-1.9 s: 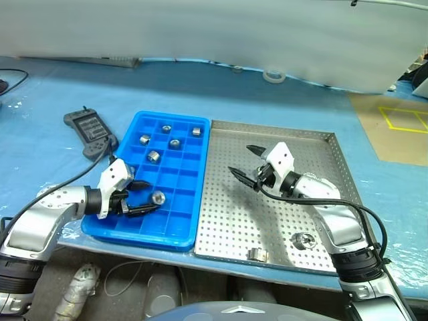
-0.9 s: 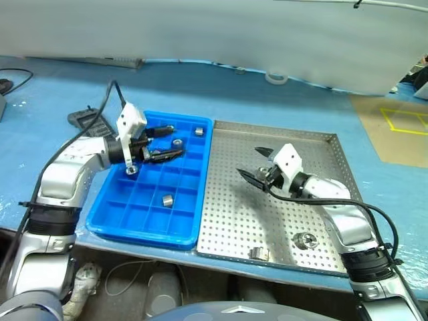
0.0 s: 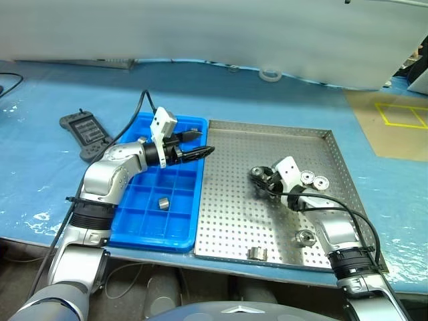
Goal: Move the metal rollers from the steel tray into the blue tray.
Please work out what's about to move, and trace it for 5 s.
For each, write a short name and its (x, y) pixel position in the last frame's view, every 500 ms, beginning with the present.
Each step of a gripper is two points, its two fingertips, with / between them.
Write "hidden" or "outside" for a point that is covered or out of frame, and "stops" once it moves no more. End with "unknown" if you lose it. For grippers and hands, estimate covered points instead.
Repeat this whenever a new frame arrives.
metal roller: (164, 203) (169, 202) (173, 200) (175, 199) (167, 202) (156, 208) stops
metal roller: (257, 174) (232, 168) (208, 163) (202, 161) hidden hidden hidden hidden hidden (177, 164) hidden
metal roller: (307, 178) (313, 182) (320, 186) (322, 188) hidden (297, 172) (296, 170) (295, 168) (278, 152) (249, 136) (246, 138)
metal roller: (320, 183) (327, 188) (333, 193) (337, 195) hidden (310, 177) (309, 176) (307, 175) (292, 159) (265, 142) (262, 143)
metal roller: (306, 238) hidden hidden hidden (305, 239) (298, 233) (298, 231) (298, 230) (298, 229) (300, 233) (300, 233)
left gripper: (203, 133)/(215, 148) (175, 141)/(189, 155) (148, 149)/(163, 162) (146, 149)/(162, 162) (186, 143)/(199, 157) (217, 141)/(228, 156) (218, 143)/(229, 158) (219, 145)/(230, 159) (224, 147)/(234, 160) (237, 136)/(243, 139) (246, 138)/(252, 141)
right gripper: (263, 168)/(250, 176) (237, 162)/(226, 172) (211, 156)/(203, 169) (205, 147)/(196, 167) (259, 146)/(242, 167) (305, 157)/(282, 171) (308, 163)/(288, 175) (311, 169)/(295, 180) (297, 153)/(280, 162) (269, 134)/(254, 147) (266, 135)/(250, 148)

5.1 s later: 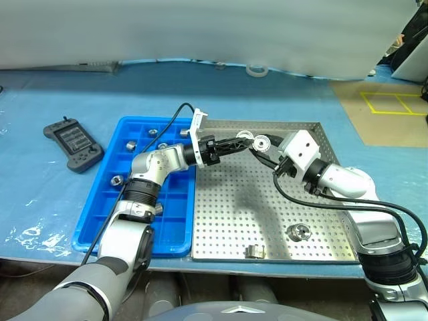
metal roller: (245, 138) (244, 136) (246, 135) (265, 153) (281, 161) (260, 129) (248, 126) (248, 127) (241, 126) (234, 125) (168, 116)
metal roller: (261, 143) (260, 140) (262, 140) (278, 160) (290, 172) (270, 142) (259, 140) (259, 140) (253, 138) (247, 137) (250, 152)
metal roller: (300, 233) (300, 233) (300, 233) (303, 234) (306, 235) (308, 238) (306, 236) (306, 236) (305, 236) (304, 235) (299, 233)
left gripper: (247, 138)/(254, 142) (247, 138)/(254, 142) (250, 137)/(257, 140) (232, 127)/(238, 129) (211, 115)/(215, 116) (232, 137)/(237, 138) (248, 126)/(254, 128) (252, 119)/(257, 114) (246, 119)/(252, 115) (240, 119)/(246, 117) (174, 111)/(179, 111)
right gripper: (265, 135)/(249, 148) (263, 132)/(249, 147) (264, 131)/(251, 146) (282, 153)/(267, 165) (295, 166)/(279, 176) (272, 133)/(258, 147) (261, 130)/(247, 146) (261, 130)/(247, 146) (254, 129)/(241, 144) (247, 127)/(236, 143) (251, 144)/(240, 159)

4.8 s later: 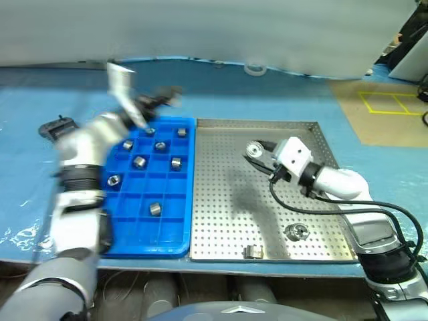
metal roller: (155, 209) (160, 206) (162, 204) (164, 204) (168, 202) (168, 202) (168, 202) (166, 204) (173, 201) (173, 200) (164, 203)
metal roller: (176, 162) (182, 161) (185, 161) (187, 161) (191, 160) (191, 160) (191, 160) (188, 161) (196, 160) (198, 159) (187, 161)
metal roller: (172, 99) (162, 140) (139, 169) (119, 182) (130, 190) (137, 188) (145, 196) (144, 195) (151, 190) (153, 189) (142, 194)
metal roller: (254, 150) (245, 156) (236, 158) (231, 157) (228, 158) (229, 159) (230, 159) (226, 147) (208, 169) (205, 179) (207, 179)
metal roller: (298, 232) (302, 235) (304, 238) (305, 240) (308, 242) (308, 242) (308, 242) (306, 241) (310, 247) (311, 248) (303, 241)
left gripper: (177, 94)/(181, 90) (171, 137)/(175, 141) (150, 166)/(154, 174) (130, 178)/(134, 185) (142, 185)/(146, 194) (148, 183)/(153, 192) (154, 182)/(163, 197) (136, 156)/(143, 172) (132, 172)/(141, 189) (151, 159)/(159, 173) (155, 154)/(162, 166)
right gripper: (255, 141)/(243, 156) (243, 147)/(235, 164) (234, 150)/(228, 166) (229, 149)/(223, 165) (226, 150)/(220, 166) (227, 150)/(221, 166) (227, 150)/(222, 167) (223, 139)/(219, 157) (206, 161)/(201, 179) (204, 172)/(198, 188) (204, 173)/(198, 189)

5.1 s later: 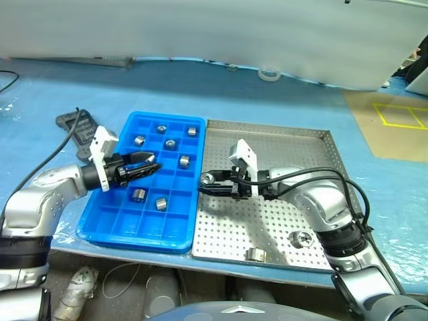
metal roller: (161, 204) (179, 198) (183, 196) (173, 199) (160, 205) (152, 209) (150, 213) (149, 213) (151, 213) (153, 211) (168, 205)
metal roller: (185, 161) (205, 159) (209, 159) (198, 160) hidden hidden (169, 166) (169, 165) hidden hidden hidden
metal roller: (139, 195) (159, 186) (163, 185) (152, 189) hidden hidden hidden hidden hidden (131, 203) (146, 195)
metal roller: (207, 179) (195, 189) (201, 201) (191, 200) (179, 202) (173, 207) (169, 208) (171, 210) (173, 209) (175, 208) (188, 204)
metal roller: (302, 239) (313, 253) (316, 256) (311, 248) (301, 237) (293, 230) (291, 229) (292, 227) (281, 208) (257, 182) (209, 172)
left gripper: (154, 154)/(162, 165) (125, 173)/(139, 183) (128, 167)/(142, 177) (164, 145)/(175, 154) (206, 152)/(213, 166) (221, 180)/(224, 197) (232, 180)/(237, 198) (234, 175)/(240, 193) (222, 164)/(229, 181) (204, 149)/(213, 164) (160, 148)/(173, 161)
right gripper: (205, 173)/(199, 189) (194, 182)/(189, 197) (195, 183)/(194, 207) (232, 149)/(220, 166) (280, 151)/(261, 164) (298, 184)/(277, 199) (305, 212)/(286, 225) (301, 215)/(285, 228) (283, 199)/(271, 211) (257, 173)/(249, 186) (207, 163)/(202, 178)

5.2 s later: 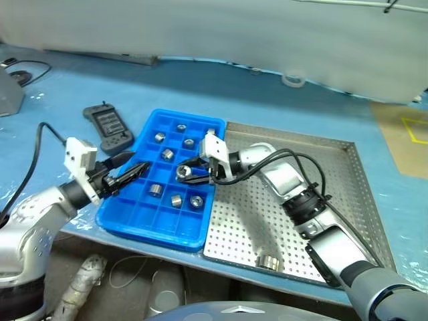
metal roller: (177, 201) (197, 194) (173, 199) (169, 200) (169, 200) (171, 199) (171, 199) (171, 200) (168, 201) (163, 204) hidden
metal roller: hidden hidden (198, 160) hidden hidden hidden hidden hidden (194, 160) hidden (174, 165)
metal roller: (156, 190) (179, 181) (152, 189) (148, 190) (148, 190) (150, 189) (150, 189) (150, 190) (146, 191) (139, 196) (129, 203)
metal roller: (196, 201) (216, 199) (193, 201) (190, 201) (190, 200) (191, 200) (192, 200) (192, 200) (189, 202) (182, 203) (175, 207)
metal roller: (184, 172) (195, 173) (208, 160) (191, 159) (176, 161) (175, 168) (173, 172) (175, 175) (172, 176) (164, 178) (155, 183)
left gripper: (135, 152)/(150, 163) (125, 152)/(142, 160) (158, 138)/(171, 150) (143, 135)/(156, 144) (127, 133)/(142, 140) (129, 133)/(143, 140) (133, 133)/(146, 140) (148, 138)/(160, 148) (183, 144)/(191, 158) (231, 163)/(236, 177) (253, 203)/(253, 224)
right gripper: (181, 163)/(177, 180) (193, 165)/(189, 181) (206, 151)/(201, 167) (191, 151)/(186, 167) (177, 153)/(171, 169) (175, 160)/(169, 175) (173, 162)/(167, 179) (188, 153)/(179, 175) (232, 149)/(223, 171) (274, 180)/(261, 196) (330, 201)/(314, 197)

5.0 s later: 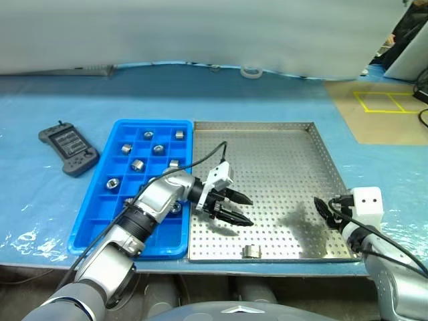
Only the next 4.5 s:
metal roller: (174, 165) (159, 170) (144, 176) (135, 180) (136, 181) (141, 181) (152, 179) (155, 179) hidden (138, 183)
metal roller: (129, 203) (116, 214) (101, 227) (93, 234) hidden hidden (113, 230) (116, 231) hidden (96, 241)
metal roller: (175, 207) hidden hidden hidden (146, 226) (151, 224) (160, 223) hidden (152, 226) hidden
metal roller: (155, 183) (140, 191) (126, 200) (117, 206) (119, 206) (124, 205) (136, 203) (139, 203) hidden (122, 209)
left gripper: (253, 203)/(253, 224) (259, 223)/(250, 246) (253, 222)/(244, 244) (248, 209)/(241, 230) (237, 215)/(227, 238) (231, 230)/(218, 254) (245, 223)/(234, 247) (252, 210)/(245, 235) (252, 188)/(244, 213) (268, 173)/(264, 194)
right gripper: (330, 201)/(314, 197) (320, 219)/(303, 215) (319, 234)/(304, 230) (315, 240)/(300, 236) (309, 248)/(294, 246) (309, 264)/(294, 260) (305, 269)/(291, 265) (303, 268)/(289, 264) (302, 265)/(288, 261) (313, 244)/(295, 248)

